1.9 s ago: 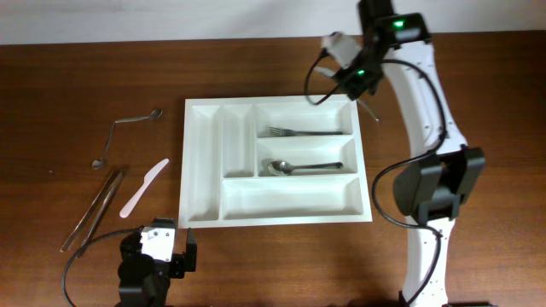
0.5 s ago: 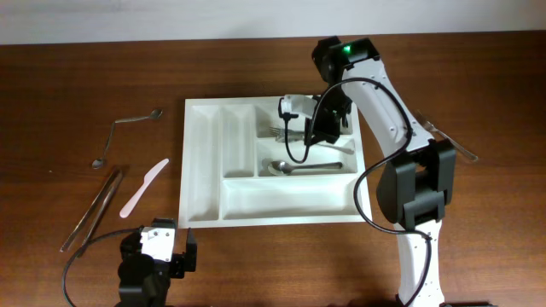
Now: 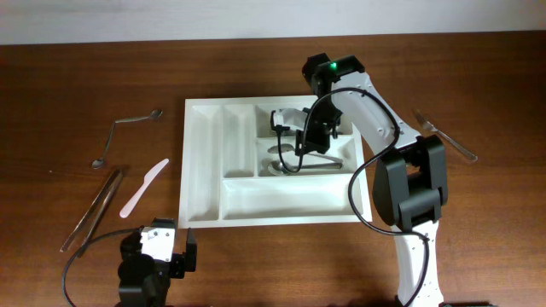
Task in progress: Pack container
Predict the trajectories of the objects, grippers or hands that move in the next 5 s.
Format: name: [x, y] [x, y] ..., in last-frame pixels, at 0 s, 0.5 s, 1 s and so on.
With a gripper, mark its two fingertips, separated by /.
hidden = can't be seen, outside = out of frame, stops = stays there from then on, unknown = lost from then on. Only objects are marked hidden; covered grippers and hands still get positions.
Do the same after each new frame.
robot's right gripper: [297, 155]/[297, 155] [295, 151]/[295, 151] [298, 143]/[299, 137] [364, 96]/[393, 79] [401, 118]/[431, 112] [403, 129]/[432, 124] [415, 130]/[442, 127] [419, 129]/[442, 126] [421, 137]/[442, 134] [421, 138]/[447, 135] [425, 125]/[453, 121]

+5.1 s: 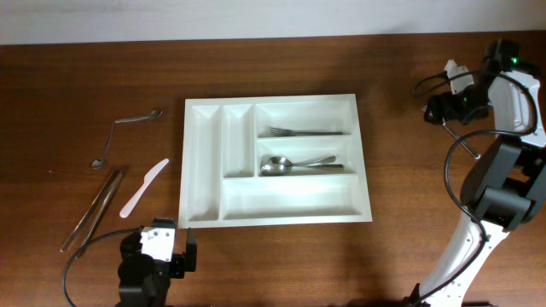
metal fork: [450, 131] [450, 131] [450, 131] [450, 131] [446, 133] [443, 132] [438, 130] [422, 91] [375, 89] [346, 102] [316, 116]
robot's right gripper: [425, 119]/[454, 115] [431, 109]/[463, 103] [426, 125]/[455, 120] [431, 126]/[448, 123] [435, 128]/[443, 126] [438, 128]/[438, 127] [434, 126]/[435, 126] [416, 88]/[416, 88] [362, 83]/[363, 83] [318, 102]/[318, 102] [303, 116]/[303, 116]

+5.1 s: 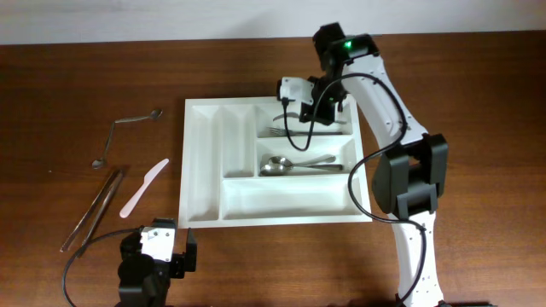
robot's left gripper: [145, 228]/[189, 231] [145, 228]/[189, 231] [145, 228]/[189, 231] [145, 228]/[189, 231] [145, 228]/[189, 231] [145, 228]/[189, 231] [134, 196]/[184, 199] [96, 192]/[159, 204] [123, 146]/[177, 149] [124, 123]/[174, 128] [82, 139]/[131, 139]
robot's right gripper: [300, 122]/[300, 122] [291, 131]/[291, 121] [289, 132]/[292, 111] [334, 80]/[363, 52] [419, 75]/[462, 73] [431, 73]/[474, 78] stops

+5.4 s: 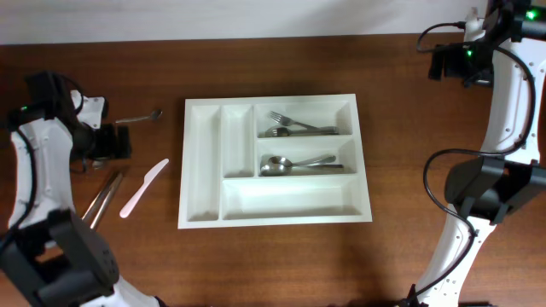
metal tongs: [94, 211] [94, 211] [94, 211] [94, 211] [94, 211] [94, 211] [94, 211] [102, 211] [113, 211] [111, 211] [114, 216]
robot's left gripper: [88, 155]/[131, 151] [105, 170]/[141, 166] [99, 177]/[136, 173] [80, 188]/[115, 180] [86, 185]/[120, 179] [97, 191]/[125, 187] [98, 189]/[126, 185] [103, 186]/[116, 183] [110, 184]/[114, 183] [110, 183]/[115, 182] [113, 188]/[118, 186]

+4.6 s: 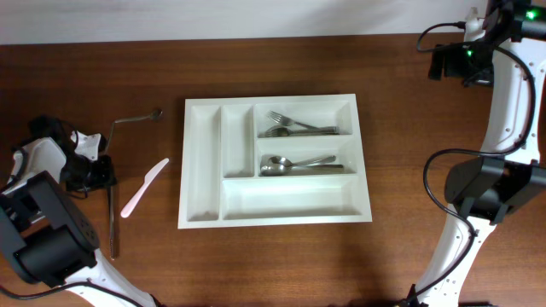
metal tongs: [111, 211] [115, 217] [102, 204] [110, 175] [176, 159] [264, 166] [286, 177] [284, 192] [282, 198] [279, 204] [279, 204]
robot's left gripper: [111, 184]/[116, 183] [113, 189]/[118, 187] [99, 172]/[104, 170] [104, 150]/[110, 150] [186, 128]/[191, 131] [275, 152]/[277, 157] [308, 172]/[309, 178] [310, 188]/[311, 193] [309, 190]/[310, 195] [309, 185]/[313, 202] [313, 164]/[317, 183]

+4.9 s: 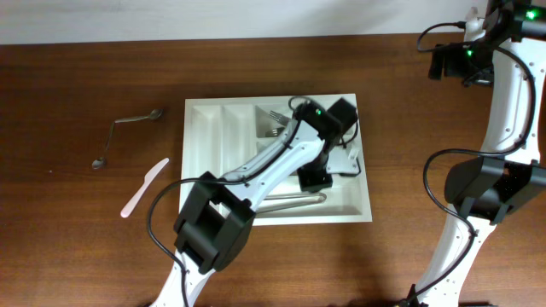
small metal teaspoon: [141, 117] [141, 117] [141, 117] [141, 117] [141, 117] [141, 117] [141, 117] [136, 117] [131, 117] [129, 116] hidden
robot's left gripper: [310, 177]/[313, 194] [272, 99]/[284, 118] [158, 68]/[181, 76] [157, 101]/[179, 108] [150, 103]/[172, 111] [153, 110]/[173, 116] [154, 109]/[173, 115] [146, 111]/[162, 115] [146, 114]/[154, 115] [145, 115]/[146, 115] [145, 116]/[146, 116]

